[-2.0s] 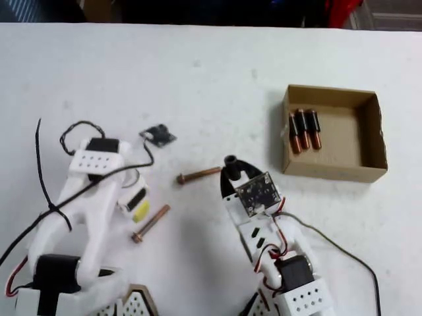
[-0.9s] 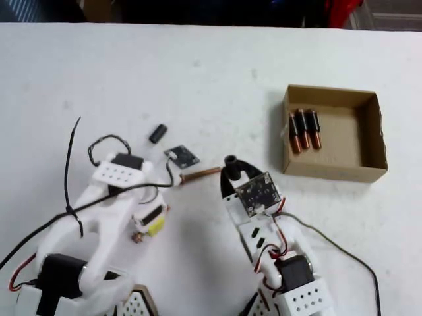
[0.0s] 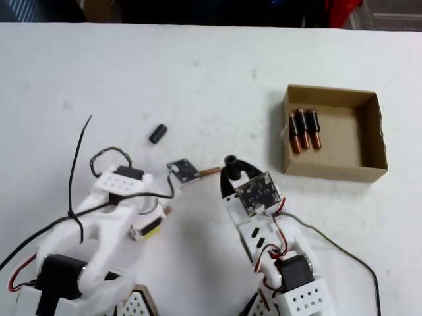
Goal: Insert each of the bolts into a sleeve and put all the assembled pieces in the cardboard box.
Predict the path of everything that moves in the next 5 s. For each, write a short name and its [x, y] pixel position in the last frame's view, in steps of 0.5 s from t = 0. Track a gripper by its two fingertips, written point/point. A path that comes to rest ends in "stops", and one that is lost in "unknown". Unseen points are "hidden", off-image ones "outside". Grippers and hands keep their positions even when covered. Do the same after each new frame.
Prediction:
copper bolt: [151, 223] [149, 196] [147, 188] [144, 180] stops
left gripper: [141, 223]/[147, 234] [140, 197]/[146, 207] [136, 188]/[141, 199] [132, 179]/[135, 191] [130, 177]/[132, 190] [129, 175]/[130, 190] [131, 177]/[134, 191] [132, 176]/[141, 191] [131, 171]/[151, 178] [130, 170]/[153, 162] [129, 176]/[149, 160]

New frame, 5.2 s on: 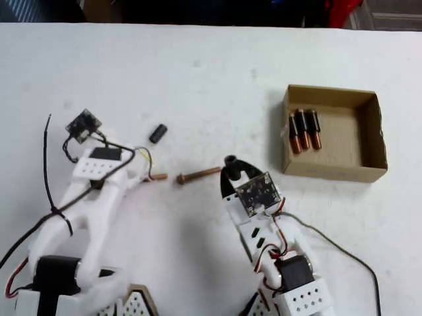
copper bolt: [145, 179] [145, 179] [144, 179] [142, 181] [138, 182] [129, 192] [135, 190] [132, 174] [132, 162] [130, 161] [132, 154]
black sleeve: [232, 168] [232, 168] [232, 168] [232, 168] [232, 168] [232, 168] [232, 168] [232, 168] [232, 168] [228, 168] [208, 170]
left gripper: [129, 178]/[149, 161] [131, 182]/[148, 167] [132, 182]/[144, 170] [132, 179]/[142, 171] [130, 178]/[141, 173] [125, 184]/[135, 185] [132, 181]/[142, 184] [128, 165]/[140, 168] [126, 153]/[138, 157] [124, 152]/[135, 155] [126, 146]/[138, 148]
right gripper: [224, 169]/[237, 161] [224, 169]/[237, 161] [224, 169]/[237, 161] [224, 169]/[237, 161] [224, 169]/[237, 161] [224, 169]/[237, 161] [224, 169]/[237, 161] [224, 169]/[237, 161] [224, 169]/[237, 161] [219, 169]/[233, 161] [199, 172]/[213, 162]

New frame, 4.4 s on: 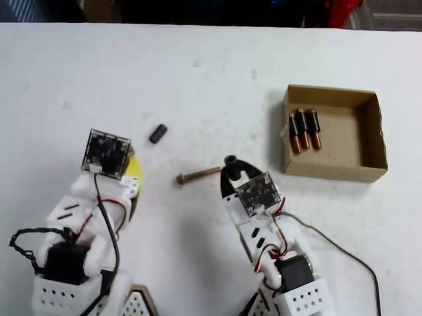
copper bolt: [130, 162] [132, 155] [136, 149] [145, 143] [151, 138] [162, 140] [168, 140] [176, 140] [182, 144] [182, 147] [185, 151]
black sleeve: [232, 168] [212, 170] [195, 172] [191, 174] stops
left gripper: [123, 153]/[134, 157] [125, 148]/[137, 149] [129, 142]/[142, 141] [136, 134]/[151, 131] [138, 130]/[154, 126] [148, 133]/[165, 127] [155, 131]/[172, 126] [164, 129]/[181, 125] [170, 131]/[186, 129] [170, 134]/[186, 132] [174, 138]/[189, 136]
right gripper: [224, 169]/[237, 161] [203, 171]/[217, 162] [186, 174]/[200, 164] [181, 176]/[196, 165] stops

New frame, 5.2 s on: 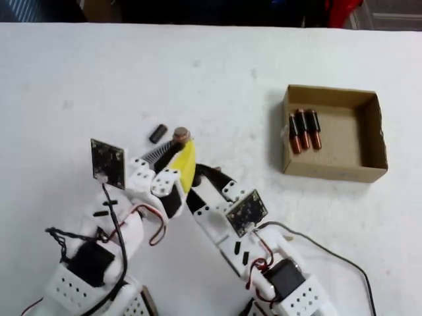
copper bolt: [187, 154] [190, 163] [193, 169] [193, 169] [195, 174] [200, 177] [208, 177] [227, 178] [265, 163] [298, 132] [319, 117]
black sleeve: [193, 174] [193, 174] [194, 172] [194, 172] [195, 173] [199, 173] [207, 173] [226, 174] [265, 159] [292, 135] hidden
left gripper: [178, 141]/[192, 140] [181, 149]/[194, 149] [185, 155]/[198, 155] [184, 152]/[224, 165] [153, 139]/[200, 150] [119, 139]/[155, 144] [99, 159]/[110, 160] [106, 175]/[118, 177] [112, 183]/[123, 185] stops
right gripper: [185, 176]/[198, 165] [185, 176]/[199, 165] [187, 174]/[201, 164] [186, 174]/[201, 163] [186, 173]/[202, 163] [189, 172]/[205, 163] [198, 172]/[213, 163] [218, 172]/[233, 166] [255, 159]/[273, 155] [289, 131]/[305, 130] [313, 115]/[328, 116]

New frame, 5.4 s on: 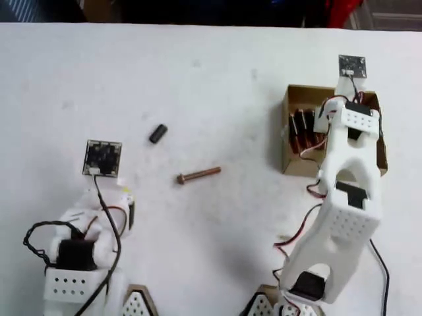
left gripper: [114, 186]/[125, 188] [115, 185]/[126, 187] [115, 185]/[126, 187] [115, 185]/[127, 187] [105, 187]/[116, 189] [109, 189]/[119, 191] [101, 189]/[112, 190] [93, 189]/[103, 190] [88, 190]/[99, 190] stops
right gripper: [319, 122]/[332, 123] [318, 122]/[334, 123] [317, 122]/[335, 122] [313, 109]/[332, 107] [271, 106]/[292, 101] [220, 124]/[241, 117] [199, 129]/[219, 121] [182, 128]/[202, 121] [173, 125]/[191, 117] [161, 130]/[178, 123] [156, 126]/[173, 130]

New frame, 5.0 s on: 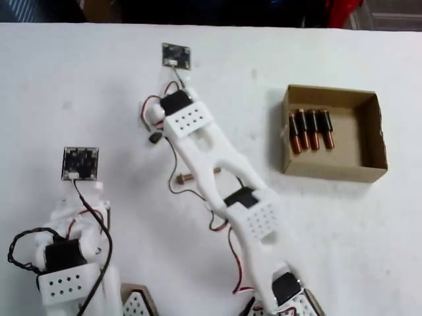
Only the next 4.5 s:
right gripper: [156, 126]/[173, 130] [154, 128]/[170, 137] [152, 129]/[168, 138] [153, 130]/[165, 138] [155, 132]/[165, 138] [167, 115]/[178, 116] [184, 102]/[197, 99] [222, 121]/[235, 115] [243, 151]/[254, 144] [248, 173]/[258, 166]

